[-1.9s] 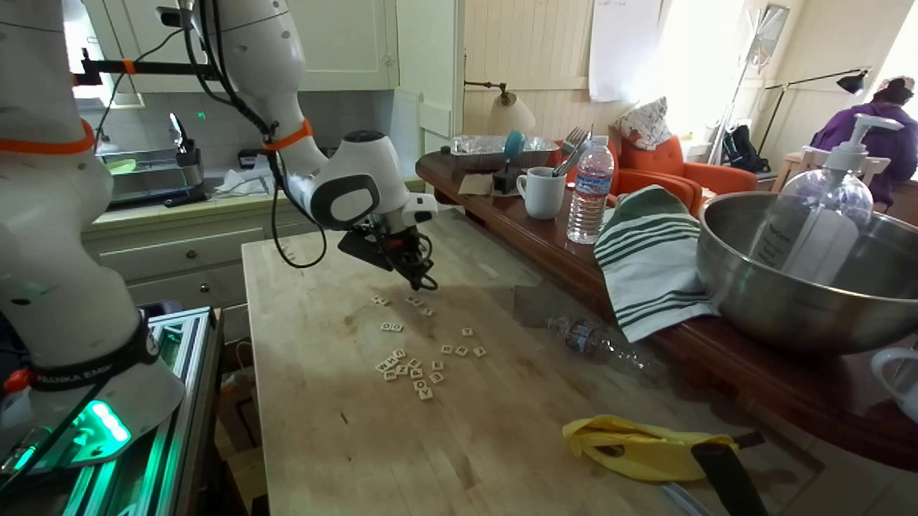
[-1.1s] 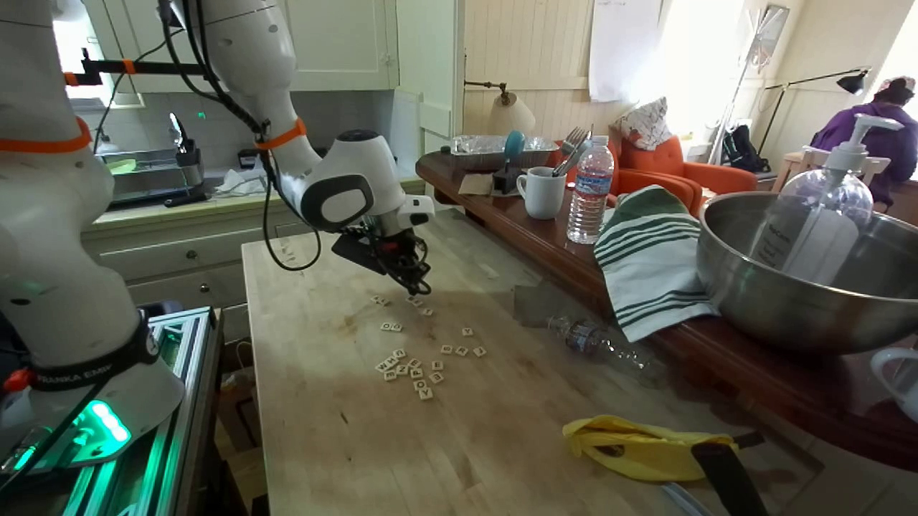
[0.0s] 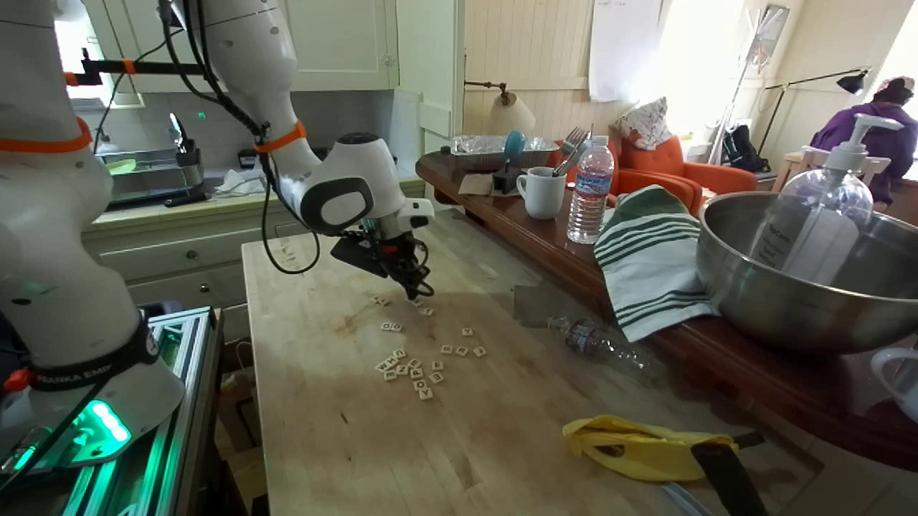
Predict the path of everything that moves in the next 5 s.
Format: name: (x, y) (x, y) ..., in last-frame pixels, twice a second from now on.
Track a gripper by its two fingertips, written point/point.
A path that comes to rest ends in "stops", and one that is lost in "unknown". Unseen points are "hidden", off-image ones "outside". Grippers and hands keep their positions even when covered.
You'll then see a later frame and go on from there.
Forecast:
cream letter tile: (410, 300) (405, 306) (409, 324) stops
gripper: (414, 295)/(414, 295) (408, 300)/(407, 300) (412, 321)/(412, 321) stops

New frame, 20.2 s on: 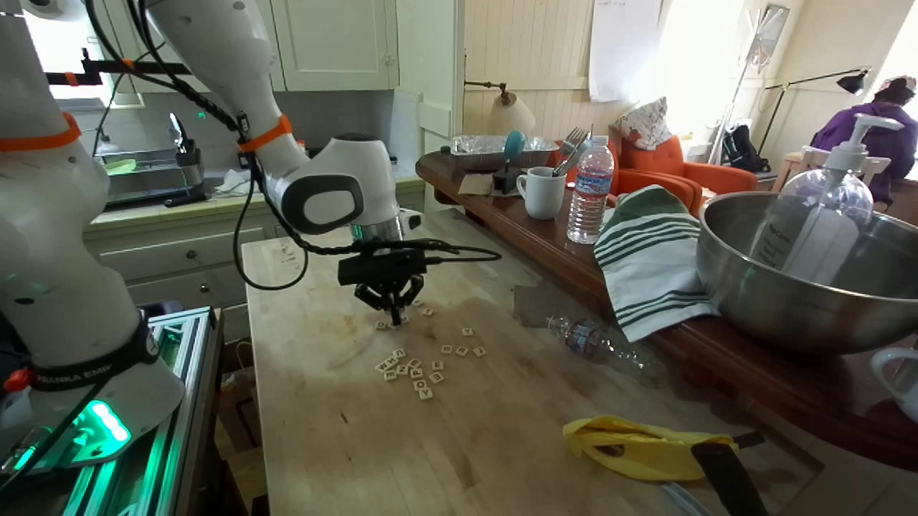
gripper: (398, 321)/(398, 321) (398, 321)/(397, 321) (398, 321)/(397, 321) (397, 321)/(397, 321) (398, 322)/(397, 323) (399, 325)/(399, 325) (402, 314)/(402, 314) (403, 314)/(403, 314) (397, 315)/(397, 315) (403, 315)/(403, 315) (430, 319)/(430, 318)

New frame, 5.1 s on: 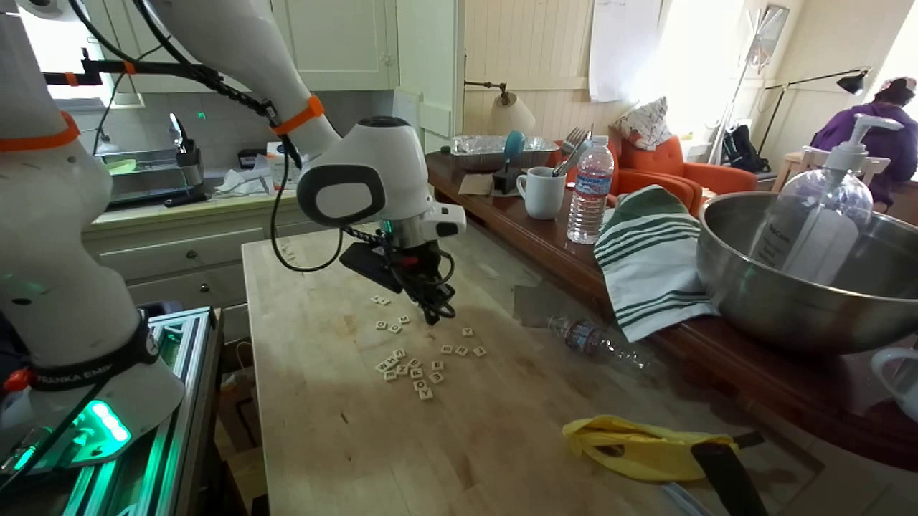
cream letter tile: (460, 350) (460, 350) (460, 350) (457, 343) (443, 336) (424, 327) (408, 321) (401, 319) (394, 317) (388, 318) (383, 320)
gripper: (433, 321)/(433, 321) (451, 339)/(451, 339) (461, 347)/(461, 346) (461, 346)/(461, 345) (447, 322)/(447, 322) (427, 317)/(427, 316) (410, 318)/(409, 317) (402, 316)/(402, 315) (397, 312)/(396, 312) (388, 308)/(388, 308) (375, 314)/(375, 314)

